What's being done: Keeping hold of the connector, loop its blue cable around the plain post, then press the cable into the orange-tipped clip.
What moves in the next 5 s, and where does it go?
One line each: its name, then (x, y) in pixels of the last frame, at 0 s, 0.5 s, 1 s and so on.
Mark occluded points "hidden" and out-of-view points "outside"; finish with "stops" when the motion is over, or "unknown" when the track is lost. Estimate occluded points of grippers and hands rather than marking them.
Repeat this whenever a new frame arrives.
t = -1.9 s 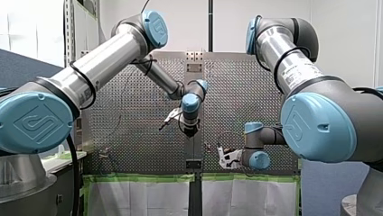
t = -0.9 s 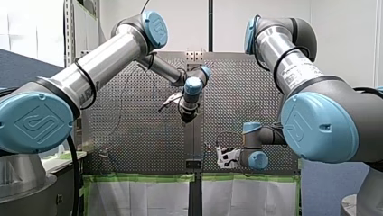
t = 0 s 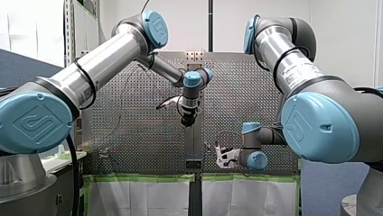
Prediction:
blue cable with connector: (177, 134) (177, 135) (177, 135) (176, 137) (176, 140) (176, 142) (175, 145) (176, 149) (175, 151) (174, 156) (174, 160)
robot's left gripper: (188, 128) (191, 129) (187, 128) (189, 135) (187, 136) (183, 145) (186, 148) (187, 155) (185, 157) (182, 162) (180, 177)

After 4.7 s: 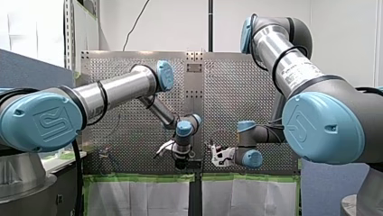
blue cable with connector: (174, 158) (173, 161) (173, 165) (172, 167) (171, 170) (171, 171) (172, 170) (173, 168) (173, 165) (173, 162) (174, 159)
robot's left gripper: (181, 170) (180, 177) (179, 182) (178, 186) (176, 194) (175, 196) (176, 196) (177, 193) (173, 193) (176, 183) (174, 180)

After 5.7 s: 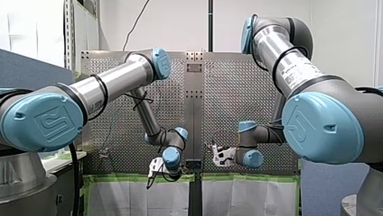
blue cable with connector: (174, 155) (176, 152) (178, 149) (179, 146) (181, 143) (182, 141) (181, 140) stops
robot's left gripper: (177, 175) (179, 171) (184, 159) (187, 154) (196, 154) (196, 151) (195, 151) (197, 154) (197, 152) (196, 149) (197, 147)
robot's right gripper: (223, 152) (225, 152) (228, 152) (233, 152) (236, 152) (239, 152) (240, 150) stops

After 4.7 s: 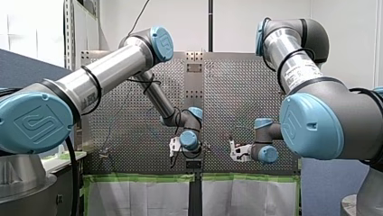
robot's left gripper: (197, 149) (196, 149) (192, 148) (191, 144) (190, 144) (189, 143) (189, 141) (190, 141) (190, 144) (186, 143) (185, 147)
robot's right gripper: (241, 149) (242, 148) (245, 145) (246, 143) (245, 140) (247, 136) (248, 136) (247, 137) stops

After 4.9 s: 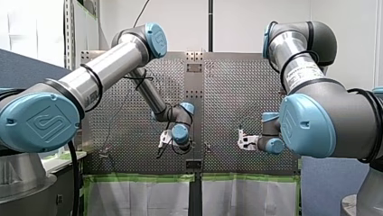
robot's left gripper: (186, 146) (181, 147) (190, 155) (207, 149) (203, 149) (205, 147) (202, 148) (200, 149) (200, 149) (201, 148) (206, 137)

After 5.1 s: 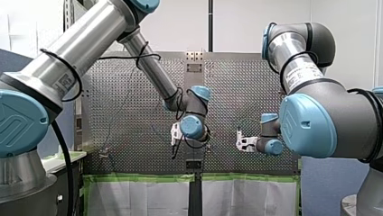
blue cable with connector: (178, 128) (177, 125) (175, 124) stops
robot's left gripper: (205, 135) (198, 123) (191, 116) (183, 113) (177, 110) (178, 101) (181, 99) stops
robot's right gripper: (244, 141) (243, 141) (242, 141) (242, 142) (242, 142) (244, 142) (247, 130) (251, 114) (255, 95) (257, 89) (257, 89)

